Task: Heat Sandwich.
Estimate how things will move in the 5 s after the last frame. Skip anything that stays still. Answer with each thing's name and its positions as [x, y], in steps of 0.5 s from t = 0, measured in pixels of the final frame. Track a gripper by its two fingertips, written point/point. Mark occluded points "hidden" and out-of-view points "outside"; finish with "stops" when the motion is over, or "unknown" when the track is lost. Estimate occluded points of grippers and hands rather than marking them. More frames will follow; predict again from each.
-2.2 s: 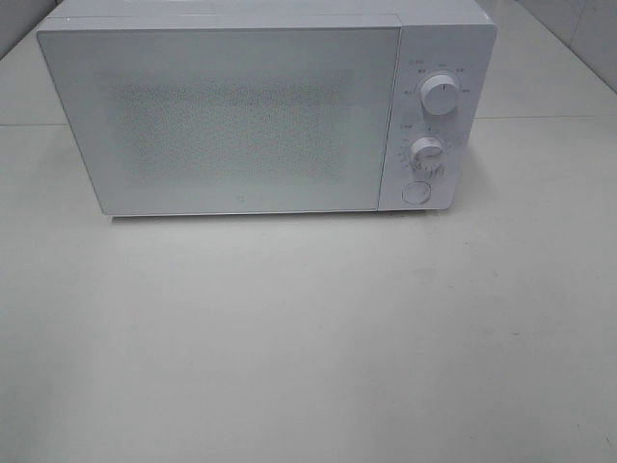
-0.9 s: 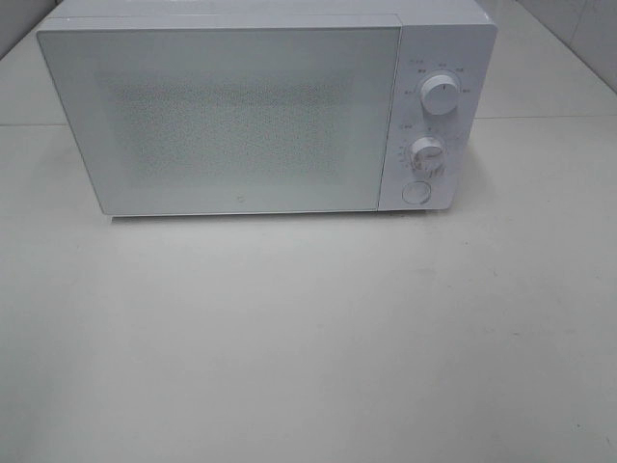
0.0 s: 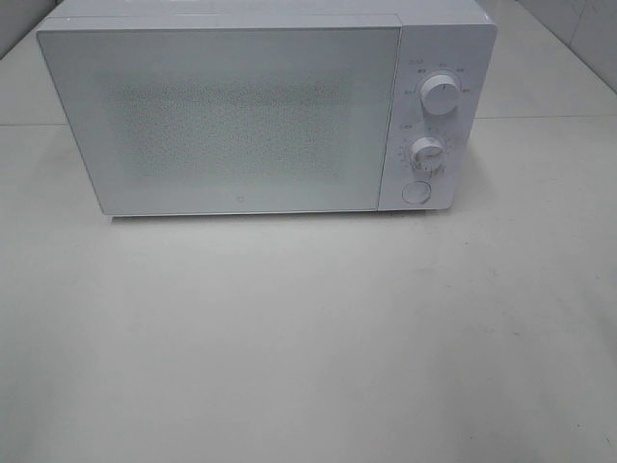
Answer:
black robot gripper: outside [600, 140]/[615, 121] [538, 140]/[545, 110] [474, 174]/[484, 138] [427, 219]/[446, 184] [405, 245]/[426, 209] [410, 227]/[426, 217] [427, 198]/[439, 248] [443, 195]/[463, 301] [443, 226]/[452, 265] [441, 214]/[443, 224]

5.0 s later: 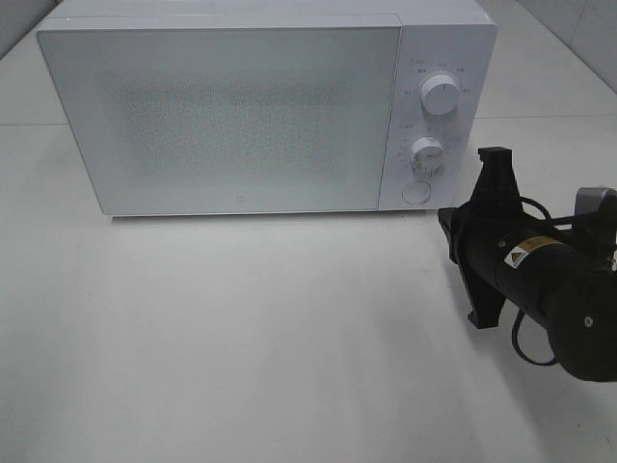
white microwave door: [229, 120] [229, 120] [229, 120] [229, 123] [228, 130] [183, 189] [154, 212] [145, 218] stops
black robot gripper: [441, 214]/[443, 224] [422, 201]/[424, 208] [410, 195]/[412, 202] [411, 191]/[413, 197] [413, 190]/[415, 196] [413, 190]/[415, 196] [411, 190]/[413, 196] [417, 202]/[419, 208] [427, 222]/[429, 228] [437, 242]/[439, 248] [452, 256]/[454, 261]

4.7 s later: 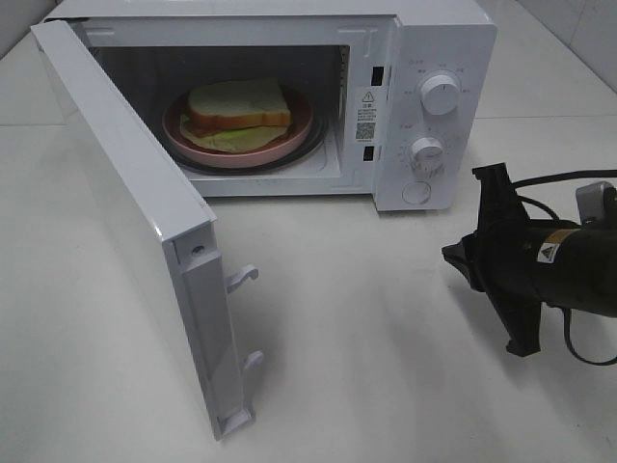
black robot gripper: [443, 250]/[444, 255] [460, 262]/[463, 267] [477, 275]/[482, 279] [495, 286]/[497, 285] [512, 297]/[511, 288] [530, 309]/[528, 292] [554, 341]/[578, 313] [530, 322]/[562, 300] [442, 264]/[471, 246] [371, 226]/[394, 207] [332, 207]/[352, 185]

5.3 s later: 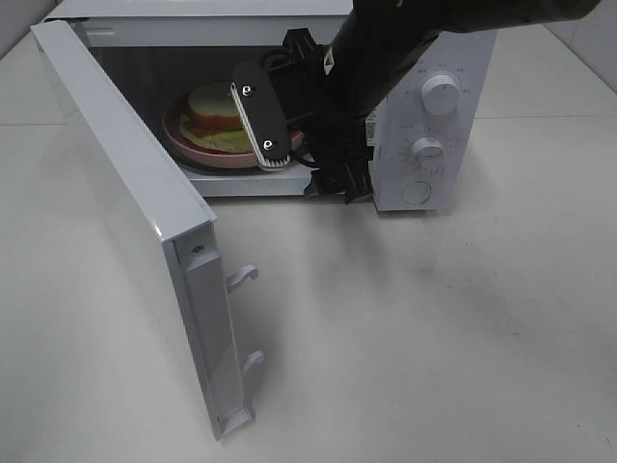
pink plate: [237, 127] [237, 127] [237, 127] [239, 127] [241, 127] [248, 132] [256, 138] [259, 148] [255, 151] [262, 159] [283, 166]
sandwich: [237, 115] [237, 115] [237, 115] [238, 115] [239, 115] [248, 120] [261, 127] [264, 136] [262, 136] [267, 144] [288, 150]
black robot gripper: [306, 194]/[323, 170] [281, 185]/[293, 157] [265, 178]/[270, 147] [268, 172]/[271, 147] [271, 166]/[272, 147] [281, 166]/[281, 152] [293, 169]/[294, 159] [304, 177]/[305, 170] [312, 180]/[313, 172] [327, 187]/[328, 179] [354, 195]/[355, 188]

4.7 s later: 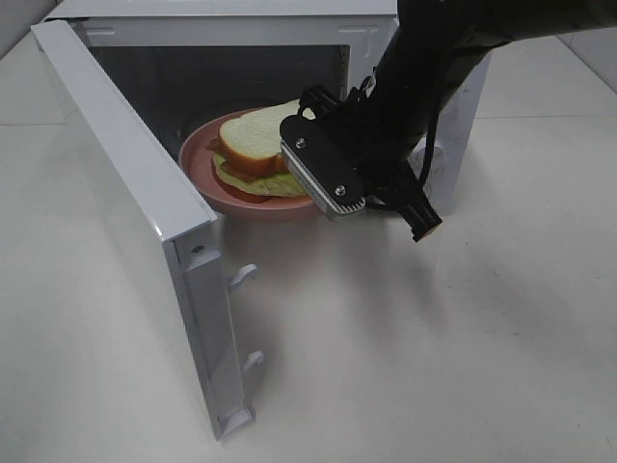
pink plate: [269, 164] [295, 168] [330, 186] [365, 203] [404, 214] [462, 215] [537, 216] [596, 223] [615, 224] [615, 241] [615, 238]
sandwich: [273, 150] [301, 151] [334, 168] [369, 184] [409, 195] [468, 197] [547, 199] [603, 206] hidden [615, 231] hidden
black robot gripper: [336, 192]/[337, 184] [370, 198]/[371, 191] [414, 220]/[415, 212] [458, 240]/[459, 233] [504, 254]/[505, 246] [567, 257]/[568, 249] [615, 266]/[615, 258] [615, 287]/[615, 279] [615, 294]/[615, 287] [615, 303]/[615, 295] [596, 282]/[601, 275]

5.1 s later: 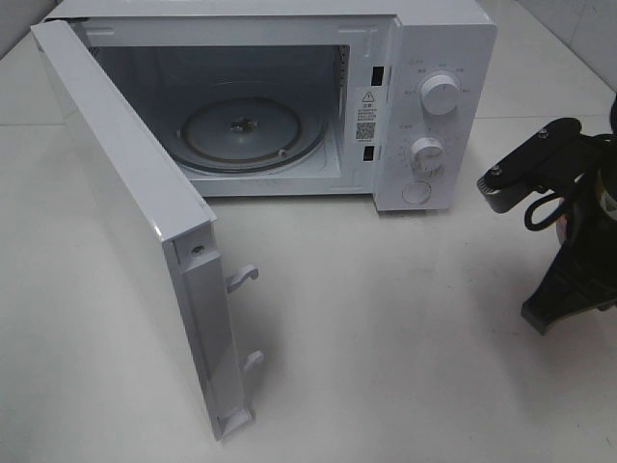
pink plate: [615, 236] hidden hidden hidden [615, 283] stops
black robot gripper: [591, 276]/[597, 269] [599, 272]/[605, 265] [592, 280]/[597, 273] [581, 293]/[586, 287] [575, 303]/[581, 297] [575, 308]/[581, 302] [573, 313]/[584, 304] [565, 315]/[592, 293] [554, 315]/[589, 275] [563, 315]/[598, 275] outside

